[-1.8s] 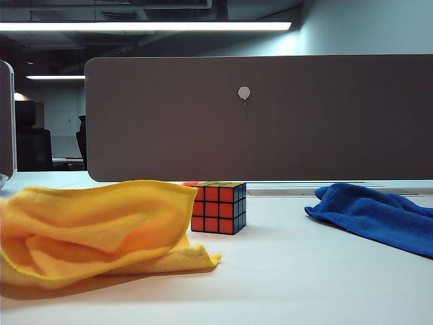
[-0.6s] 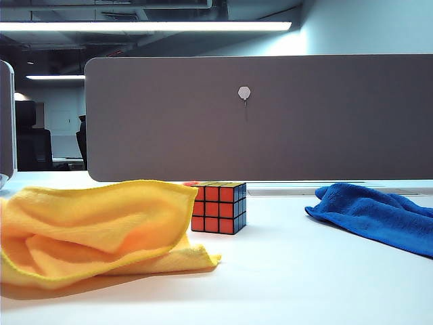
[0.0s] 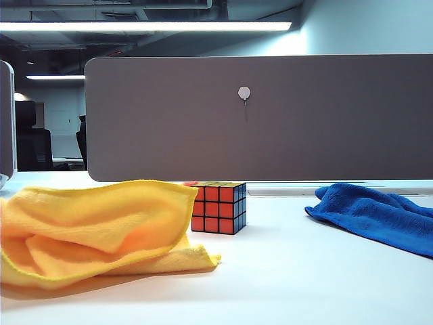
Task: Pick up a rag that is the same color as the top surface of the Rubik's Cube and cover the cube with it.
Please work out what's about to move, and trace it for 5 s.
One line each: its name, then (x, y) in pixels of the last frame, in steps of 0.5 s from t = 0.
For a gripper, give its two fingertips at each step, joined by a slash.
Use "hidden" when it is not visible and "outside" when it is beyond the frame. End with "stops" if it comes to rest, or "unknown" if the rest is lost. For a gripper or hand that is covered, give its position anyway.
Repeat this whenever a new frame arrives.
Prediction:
robot's left gripper: outside outside outside outside outside outside (57, 59)/(58, 58) (45, 107)/(55, 95) (8, 153)/(13, 143) (33, 148)/(60, 132) (11, 208)/(62, 193)
robot's right gripper: outside outside (318, 13)/(318, 13) (313, 34)/(313, 34) stops

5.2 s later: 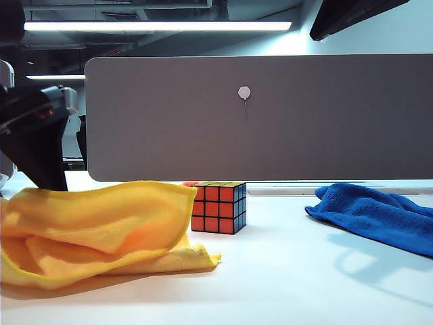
yellow rag: (97, 234) (98, 231) (100, 229) (108, 222) (118, 200) (157, 185) (187, 173) (194, 192) (211, 189) (211, 192) (203, 203)
robot's left gripper: (9, 221)/(63, 205) (38, 205)/(77, 190) (57, 197)/(59, 197) (109, 152)/(111, 151) (130, 90)/(131, 89) (214, 87)/(215, 86) (241, 68)/(242, 67) (261, 116)/(262, 115) (276, 104)/(277, 103) (263, 109)/(290, 83) (221, 107)/(256, 81)
robot's right gripper: (312, 36)/(312, 36) (313, 36)/(313, 36) (313, 36)/(313, 36) (313, 36)/(313, 36) (313, 36)/(313, 36) (313, 36)/(313, 36) (317, 37)/(317, 37) (319, 36)/(319, 36) (319, 35)/(319, 35) (319, 35)/(319, 35) (323, 30)/(323, 30)

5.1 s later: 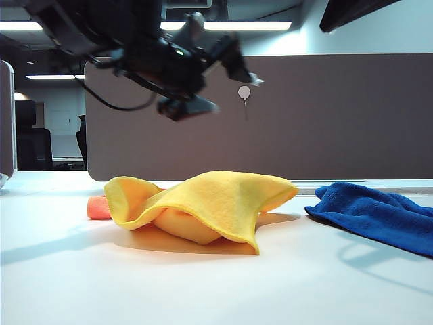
robot's left gripper: (218, 105)/(252, 79) (154, 61)/(179, 46) (92, 38)/(93, 38) (55, 32)/(56, 32) outside/(1, 36) outside outside outside outside outside outside
robot's right gripper: (323, 28)/(323, 28) outside outside outside outside outside outside outside outside outside outside

